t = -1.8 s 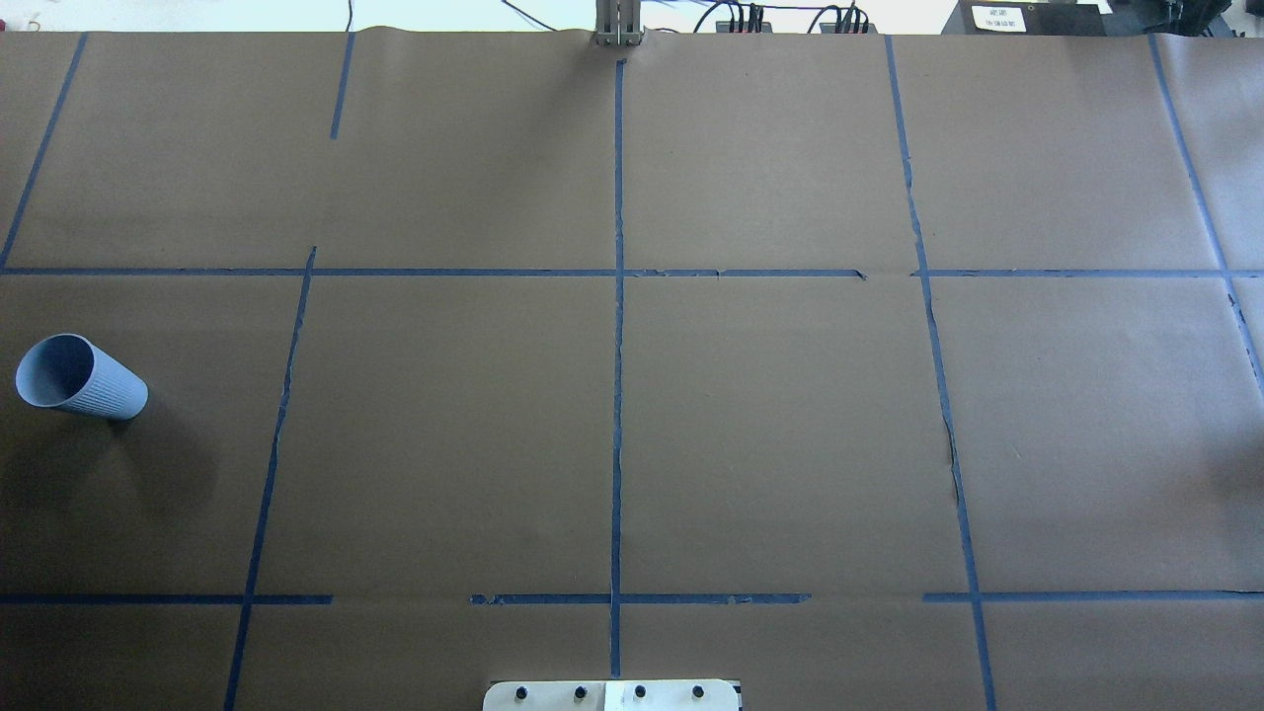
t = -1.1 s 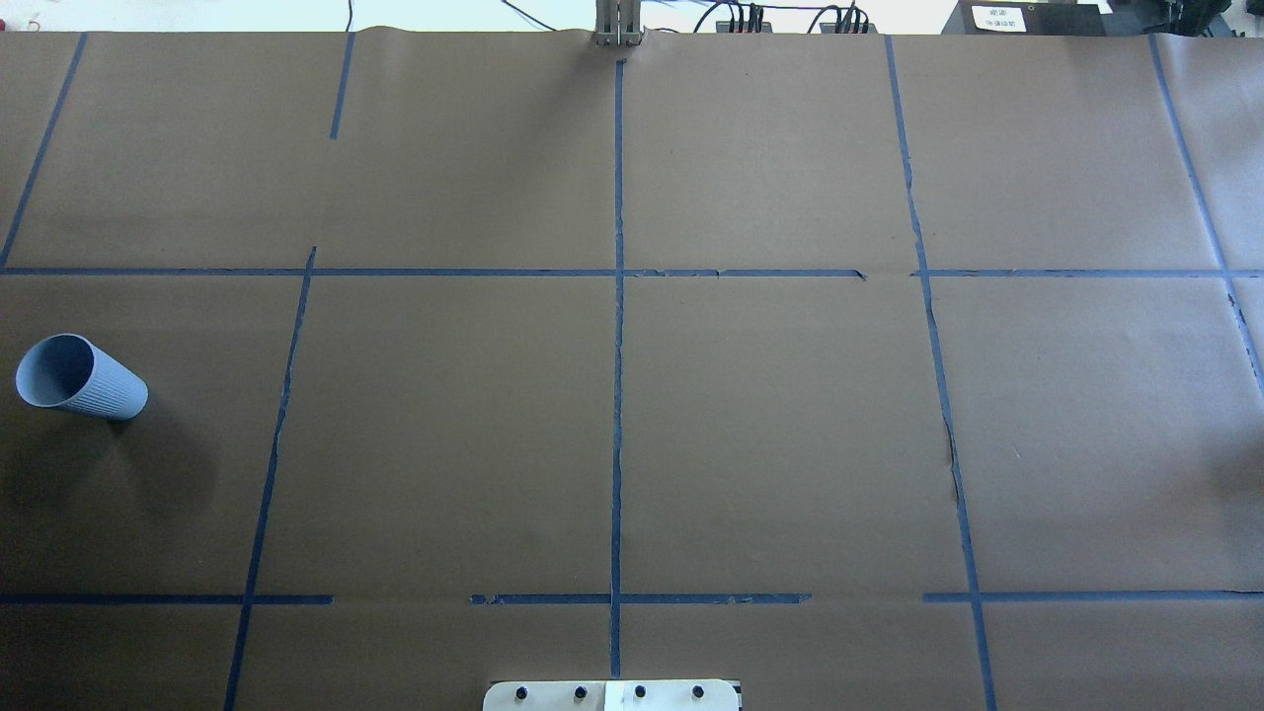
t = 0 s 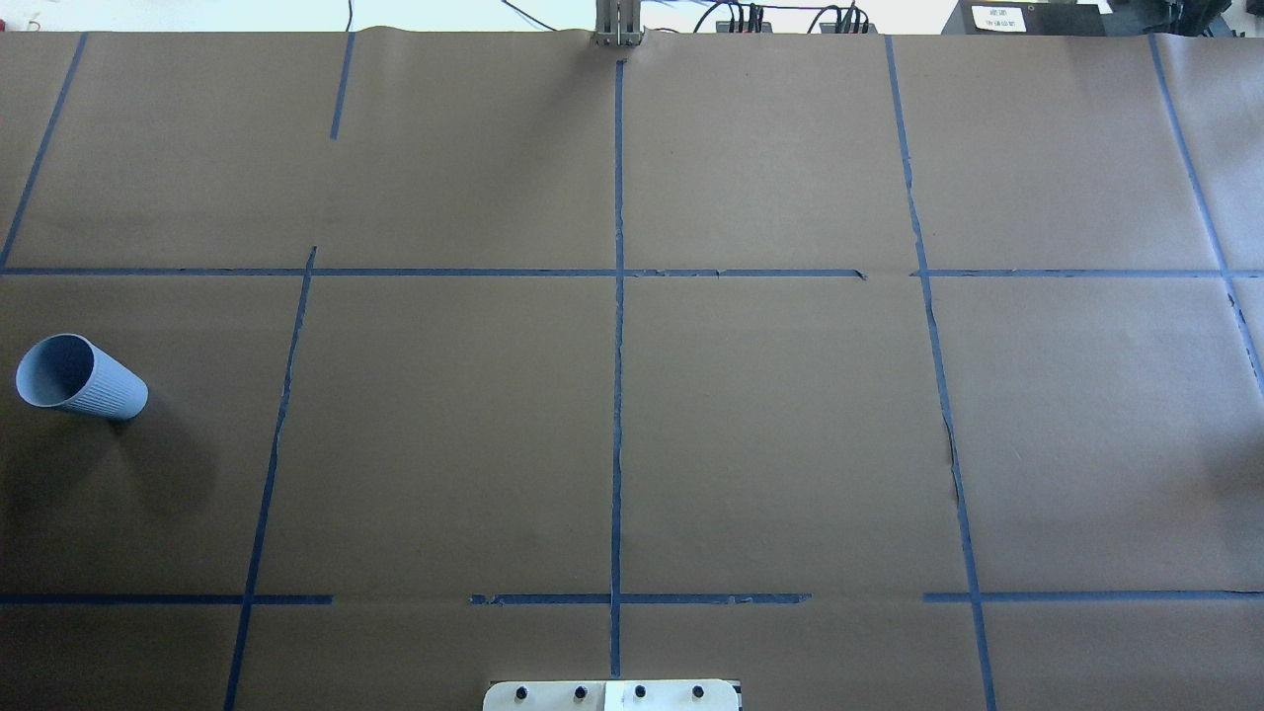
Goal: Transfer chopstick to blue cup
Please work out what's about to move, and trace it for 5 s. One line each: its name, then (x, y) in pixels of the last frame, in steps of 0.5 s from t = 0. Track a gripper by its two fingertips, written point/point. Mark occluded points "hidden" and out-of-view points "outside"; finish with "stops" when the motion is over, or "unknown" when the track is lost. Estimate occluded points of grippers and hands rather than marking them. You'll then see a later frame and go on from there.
blue ribbed cup: (81, 377) (81, 377) (81, 377) (81, 377) (81, 386) (85, 381) (294, 362) (503, 352) (617, 357) (625, 360) (620, 369)
robot's left gripper: outside outside outside/(25, 363) (2, 392)/(74, 393) (44, 403)/(63, 403) (60, 385)/(63, 385) (205, 342)/(209, 342) (485, 370)/(488, 369) (589, 374)/(593, 373) (590, 377)/(593, 376) (575, 380)/(608, 371)

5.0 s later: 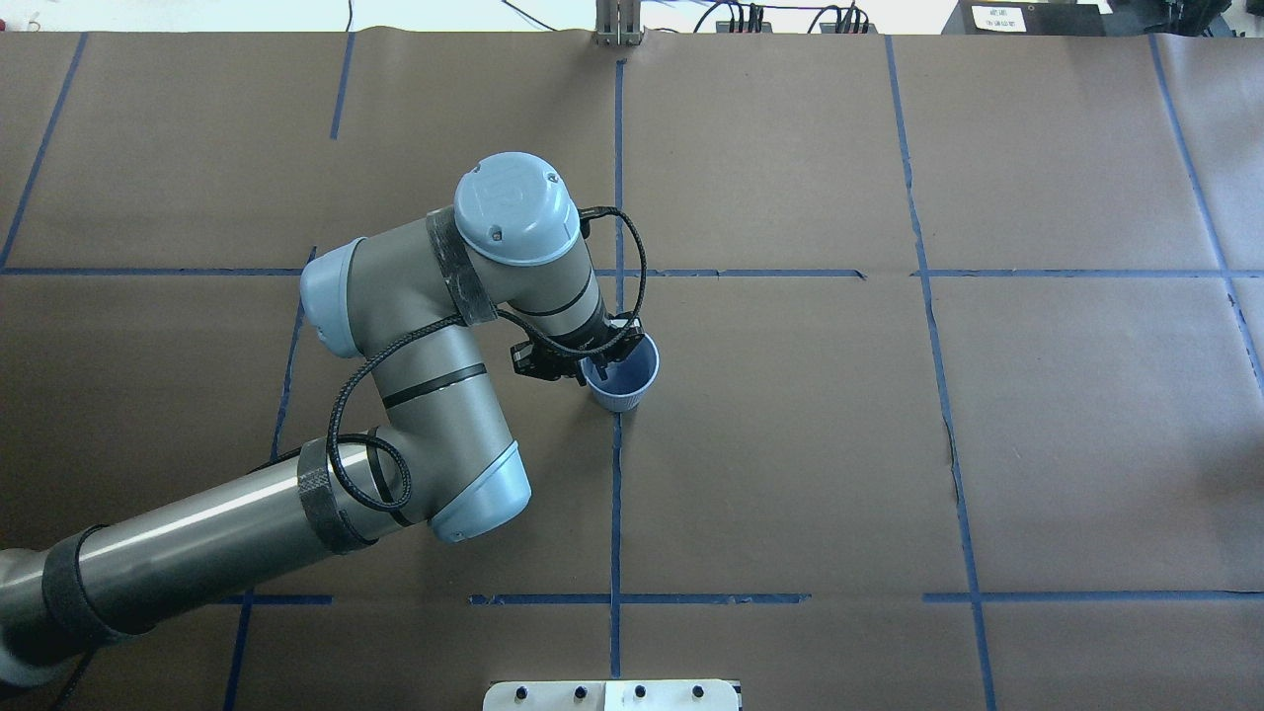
robot's left gripper: (576, 380)/(607, 371) (520, 369)/(597, 347) (373, 350)/(465, 347) (192, 290)/(285, 320) (151, 281)/(245, 312) stops

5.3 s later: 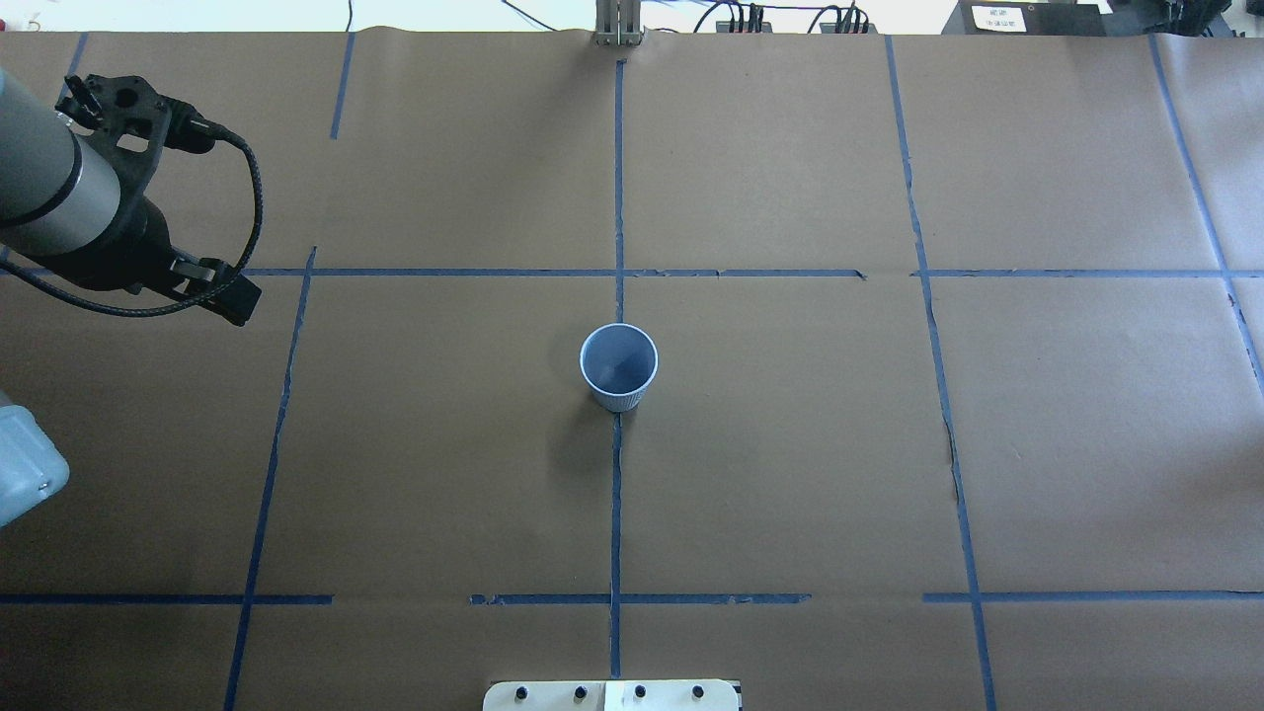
pink chopstick: hidden hidden hidden hidden hidden hidden hidden (1132, 112) (966, 156) (687, 326) (617, 365)
robot's left gripper: (145, 285)/(241, 314) (145, 288)/(243, 316) (144, 292)/(242, 319) (142, 296)/(240, 323) (141, 298)/(239, 325) (131, 303)/(230, 330) (86, 300)/(188, 327) (21, 248)/(122, 281) outside/(42, 238) outside outside
robot's right gripper: outside outside outside outside outside outside outside (1143, 116)/(1153, 117) (832, 230)/(842, 231) (655, 348)/(665, 350) (610, 373)/(619, 375)

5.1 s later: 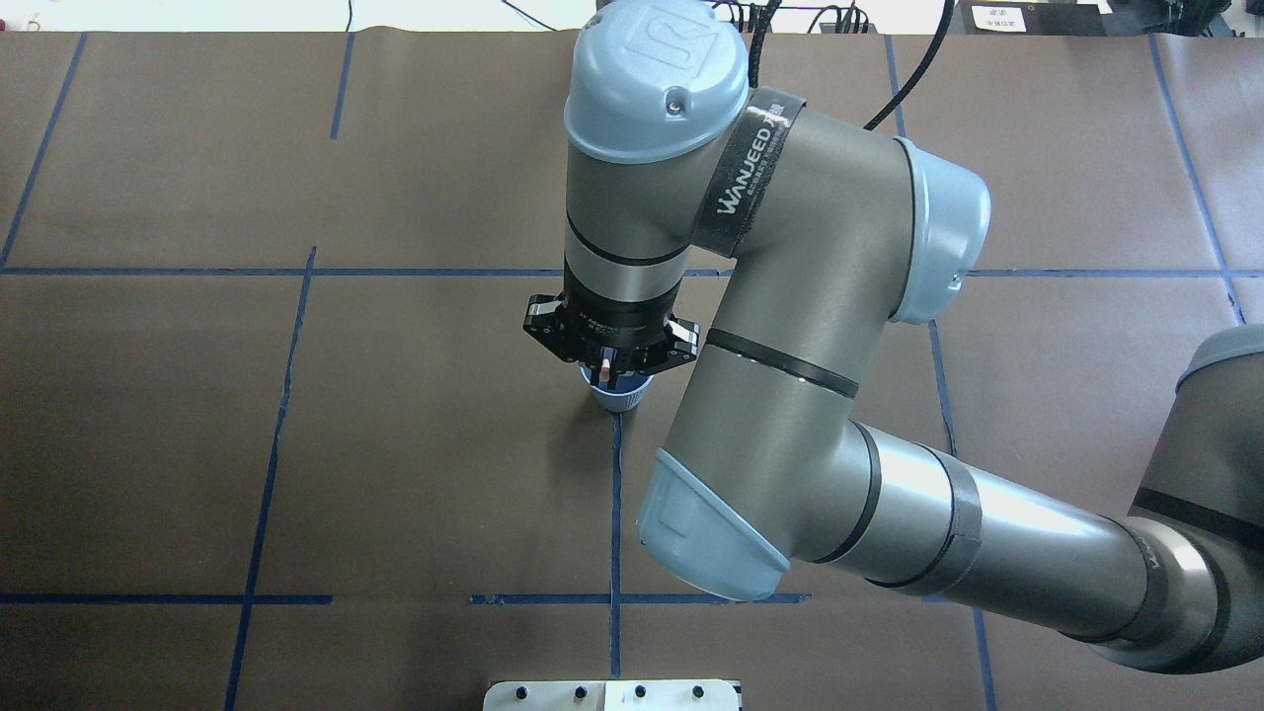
pink chopstick: (608, 369) (612, 382) (624, 395) stops
robot's right gripper: (604, 378)/(612, 380) (578, 378)/(620, 385) (595, 321)/(690, 337) (820, 261)/(909, 265) (1061, 240)/(1145, 235) (1250, 223)/outside outside outside outside outside outside

